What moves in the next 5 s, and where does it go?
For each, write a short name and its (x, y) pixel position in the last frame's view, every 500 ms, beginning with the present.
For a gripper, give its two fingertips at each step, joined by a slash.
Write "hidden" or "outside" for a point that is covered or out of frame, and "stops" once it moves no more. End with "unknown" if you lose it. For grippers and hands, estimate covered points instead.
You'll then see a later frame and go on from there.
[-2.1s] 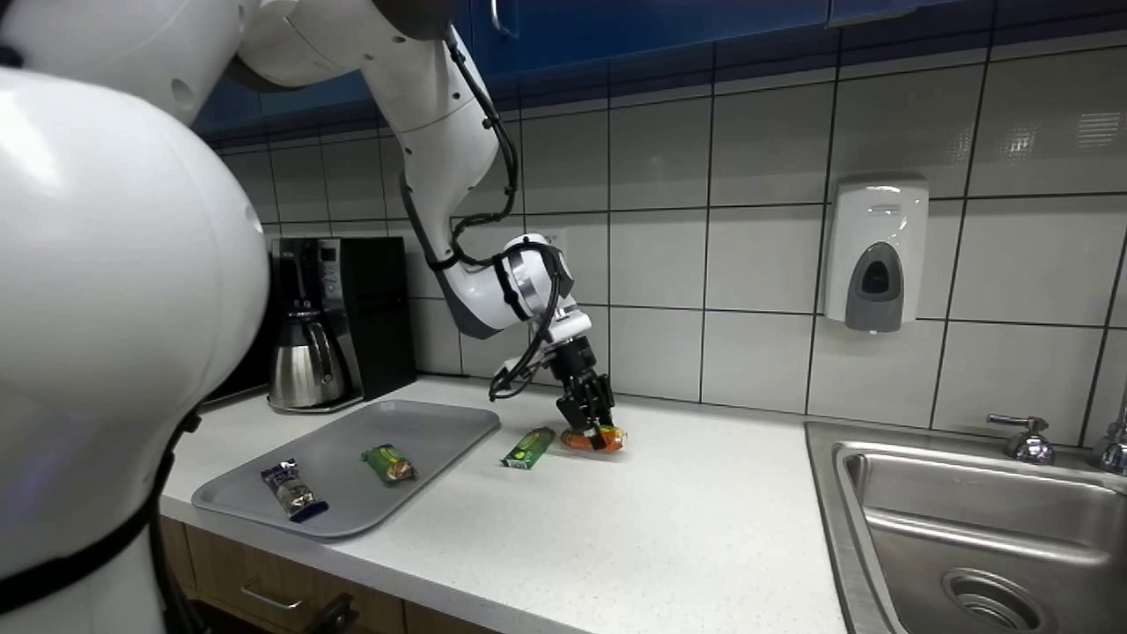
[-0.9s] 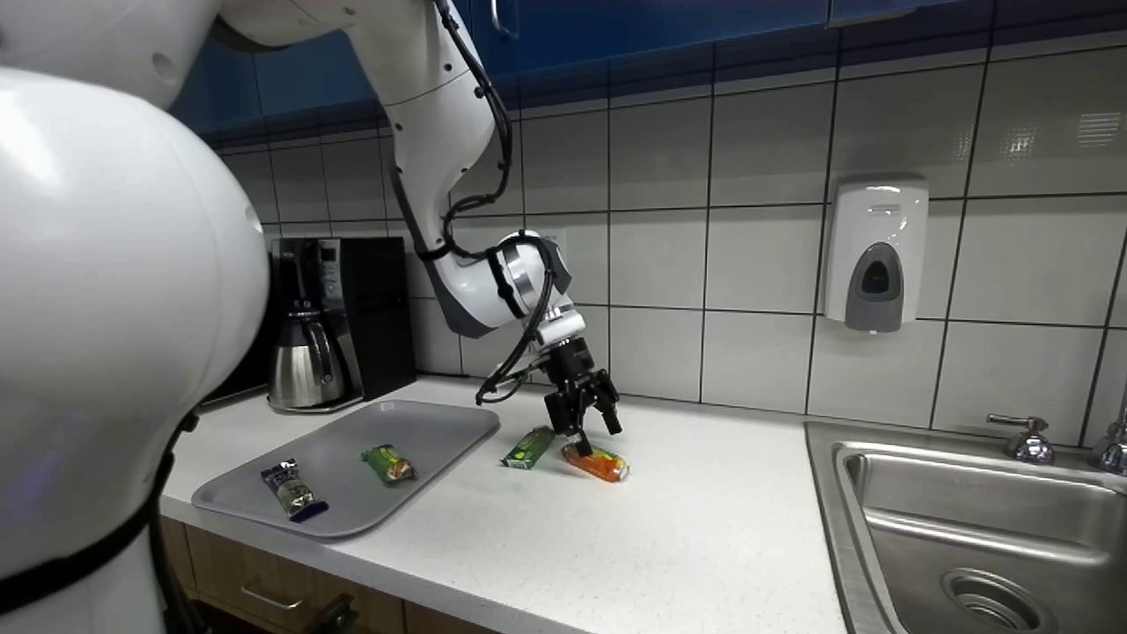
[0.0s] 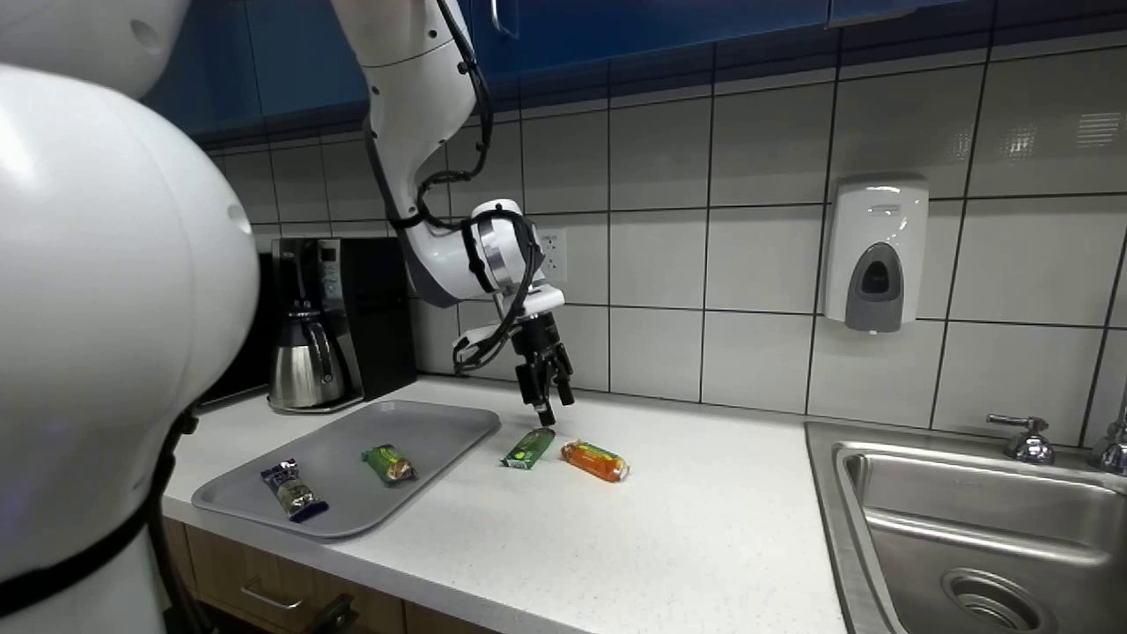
gripper: (553, 424)/(568, 405) (528, 414)/(536, 397) (503, 399)/(508, 383) (467, 392)/(471, 376) (442, 390)/(444, 375) (441, 396)/(439, 381) (419, 392)/(424, 377) (372, 397)/(394, 382) (353, 413)/(387, 399) (357, 432)/(395, 415) (362, 448)/(401, 429)

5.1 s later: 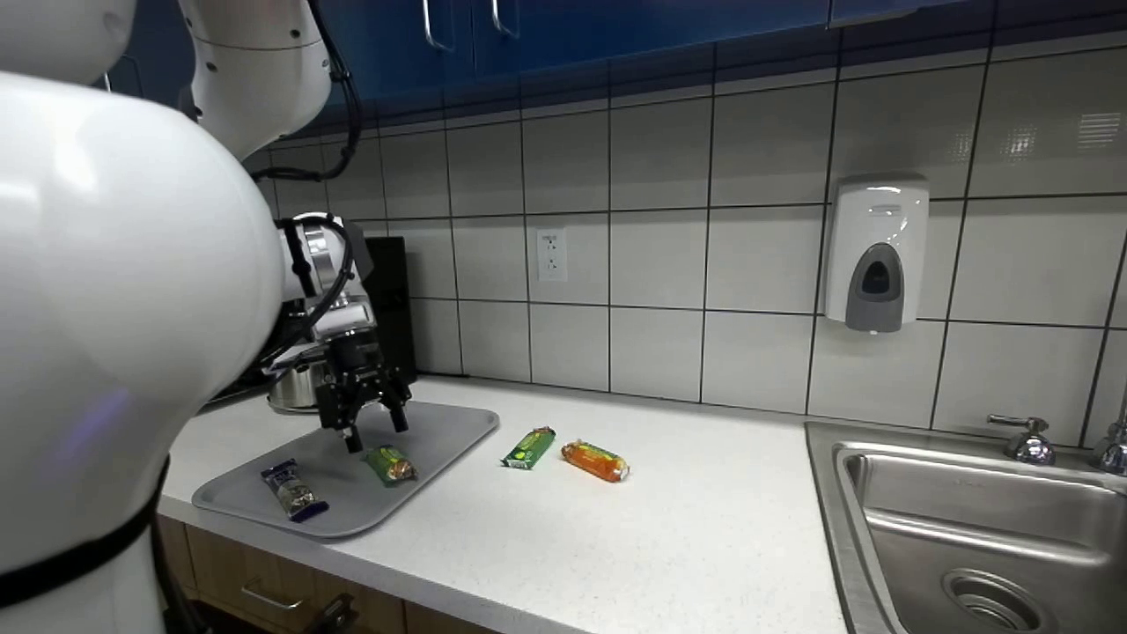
green granola bar: (389, 465) (389, 465) (389, 465) (391, 465) (393, 458) (397, 438) (407, 418) (429, 417) (457, 424) (485, 434) (512, 448)
gripper: (362, 450)/(401, 431) (363, 461)/(403, 441) (364, 471)/(405, 451) (376, 473)/(397, 463) (381, 468)/(398, 459) (385, 444)/(401, 436) (396, 425)/(412, 416) (418, 425)/(434, 416) (448, 433)/(465, 424) (476, 444)/(493, 435) (503, 458)/(522, 449)

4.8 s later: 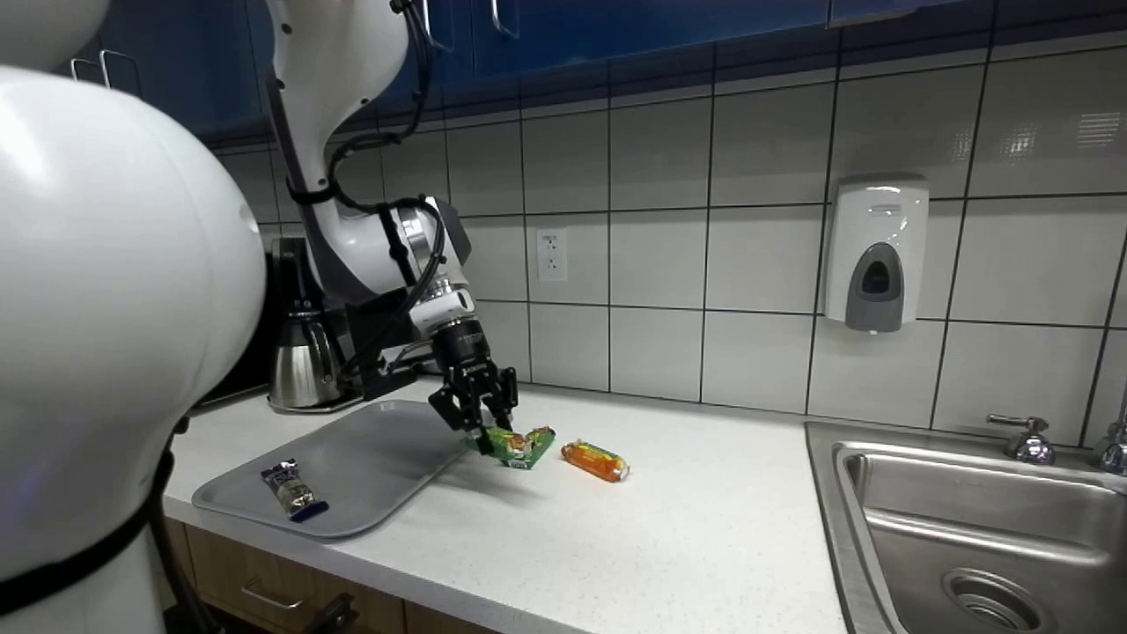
green granola bar: (500, 442) (530, 457) (551, 474) (571, 493) (602, 498) (597, 521) (592, 534) stops
gripper: (491, 452)/(509, 443) (521, 468)/(540, 458) (542, 486)/(563, 476) (557, 505)/(581, 494) (593, 508)/(617, 496) (581, 527)/(607, 514) (556, 527)/(612, 498) (535, 506)/(586, 478) (519, 472)/(561, 445) (485, 446)/(515, 422) (461, 429)/(483, 407)

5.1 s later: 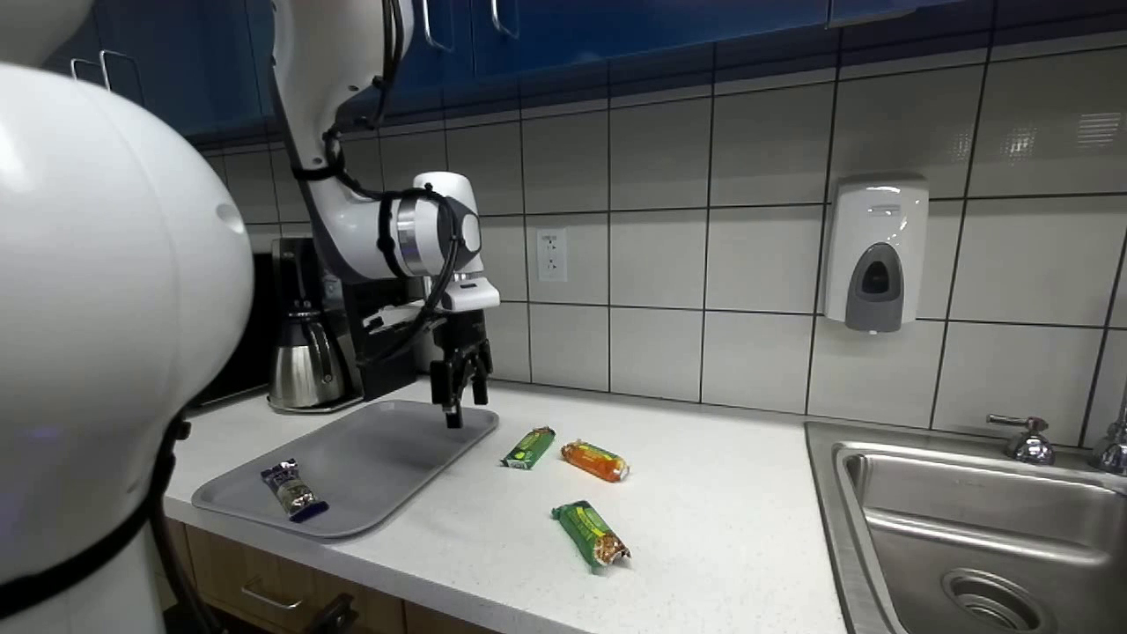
gripper: (459, 427)/(480, 405) (443, 416)/(452, 395) (437, 416)/(444, 396) (438, 416)/(444, 396) (438, 416)/(444, 396) (438, 416)/(444, 396) (426, 416)/(434, 396) (397, 416)/(412, 395) (377, 423)/(407, 402) (364, 422)/(400, 401) (363, 422)/(400, 401)

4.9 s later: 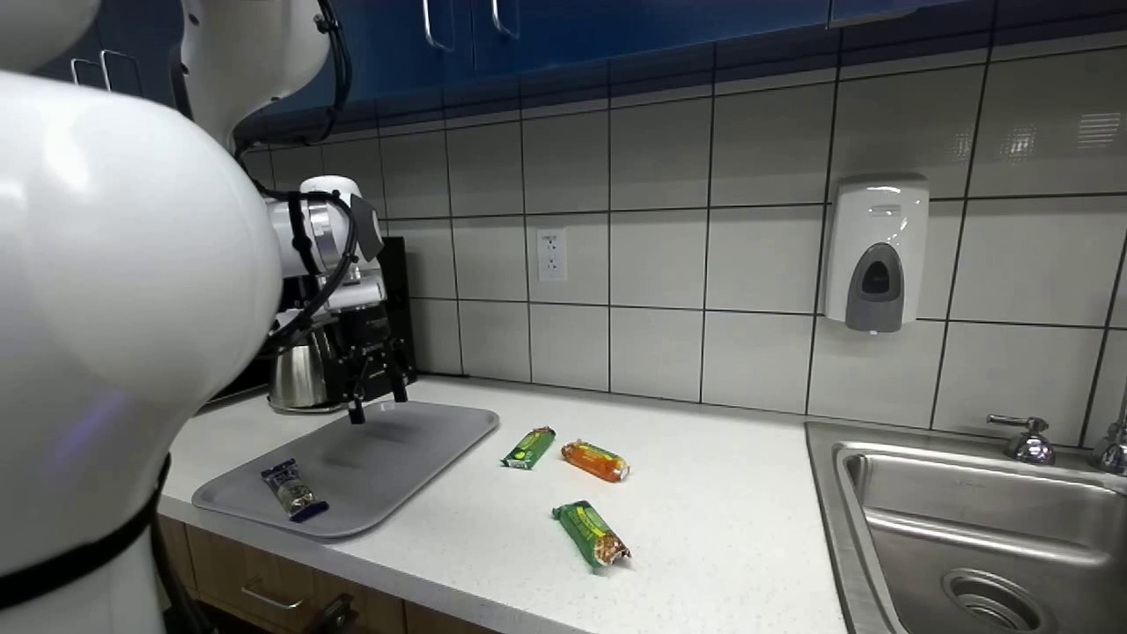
gripper: (363, 422)/(400, 401) (363, 423)/(400, 402) (346, 422)/(386, 401) (327, 427)/(373, 406) (309, 438)/(360, 418) (290, 448)/(344, 428) (279, 458)/(335, 437) (267, 467)/(327, 445) (267, 479)/(327, 456) (260, 488)/(321, 464) (265, 496)/(326, 472)

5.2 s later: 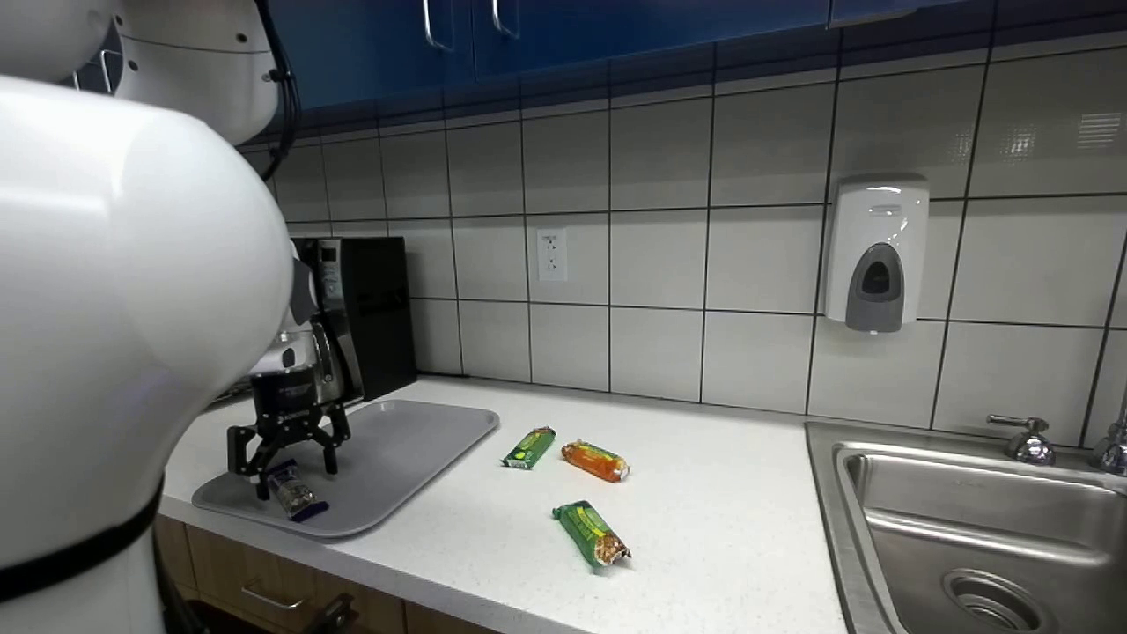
dark blue nut bar: (294, 490) (294, 490) (294, 490) (298, 490) (306, 486) (322, 467) (343, 450) (369, 443) (395, 435) (420, 443) (435, 451)
gripper: (270, 497)/(330, 472) (265, 495)/(325, 470) (261, 498)/(322, 473) (272, 502)/(317, 482) (294, 493)/(315, 484) (309, 474)/(329, 464) (328, 449)/(347, 439) (357, 440)/(375, 430) (384, 439)/(402, 428) (408, 446)/(426, 435) (433, 460)/(452, 449)

